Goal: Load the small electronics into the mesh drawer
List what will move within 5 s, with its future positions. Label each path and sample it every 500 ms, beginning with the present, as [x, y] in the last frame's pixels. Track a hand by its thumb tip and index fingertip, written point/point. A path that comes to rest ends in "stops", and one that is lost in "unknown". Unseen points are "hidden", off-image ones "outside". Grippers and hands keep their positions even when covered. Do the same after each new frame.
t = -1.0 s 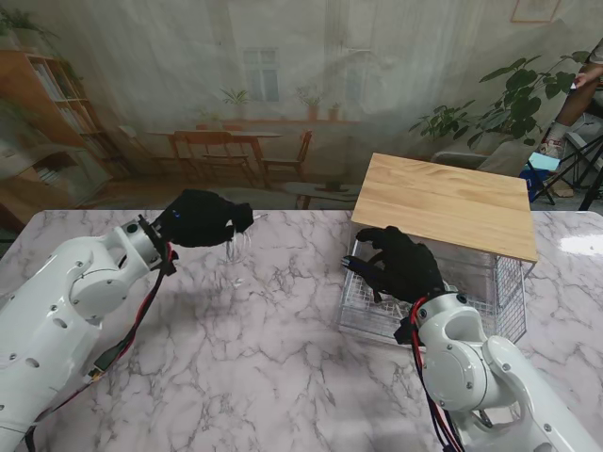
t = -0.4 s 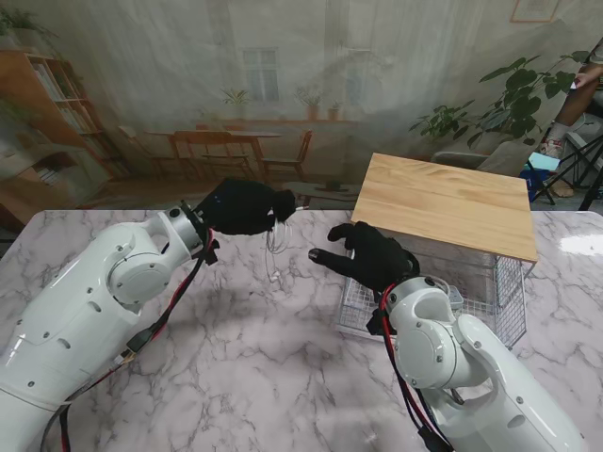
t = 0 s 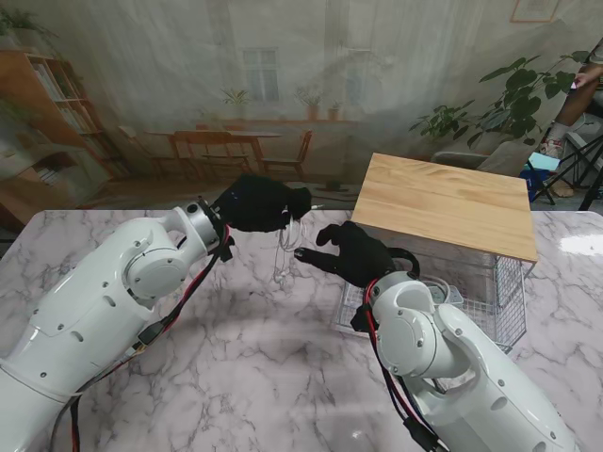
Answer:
white wired earphones: [290, 236] [301, 234] [311, 237] [317, 245] [321, 233] [365, 247] [399, 262] [400, 286] [384, 304] stops
left robot hand: [289, 218] [299, 218] [303, 226] [308, 234] [274, 226] [253, 235] [237, 243] [236, 250] [236, 255] stops
right robot hand: [295, 252]/[318, 242] [284, 243]/[313, 231] [302, 241]/[309, 228] [314, 241]/[320, 233] [321, 225]/[328, 216] [366, 240]/[372, 229] [402, 255]/[407, 244] [408, 276]/[417, 263] [395, 286]/[411, 261] [384, 319]/[394, 298] [389, 326]/[388, 313]

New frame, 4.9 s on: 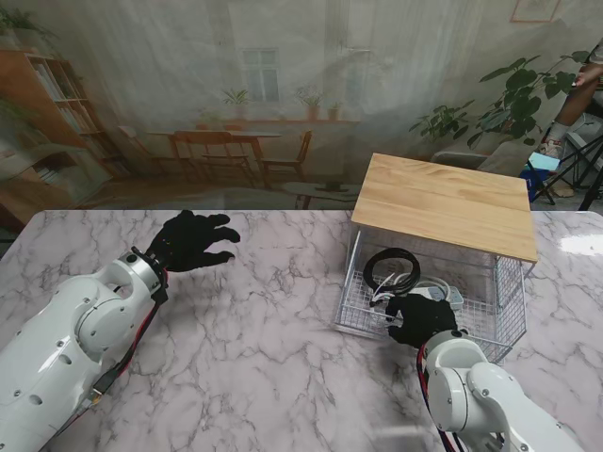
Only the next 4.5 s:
white wired earphones: [384, 302] [386, 293] [386, 286] [388, 277] [389, 267] [391, 257] [391, 257] [391, 256] [391, 256] hidden
wire mesh drawer: [429, 292] [429, 283] [430, 277] [431, 269] [432, 261] [433, 252] stops
coiled black cable: [391, 273] [393, 265] [395, 258] [396, 250] [398, 240] [399, 232] stops
white charger with cord: [434, 297] [436, 288] [437, 281] [438, 272] [438, 262] [439, 251] stops
right robot hand: [388, 330]/[387, 315] [391, 314]/[391, 302] [394, 302]/[394, 291] [397, 292]/[396, 280] [399, 281]/[398, 268] [401, 271]/[400, 256] [394, 275]/[394, 251] [387, 278]/[388, 247] [373, 292]/[376, 256] [327, 283]/[331, 248]

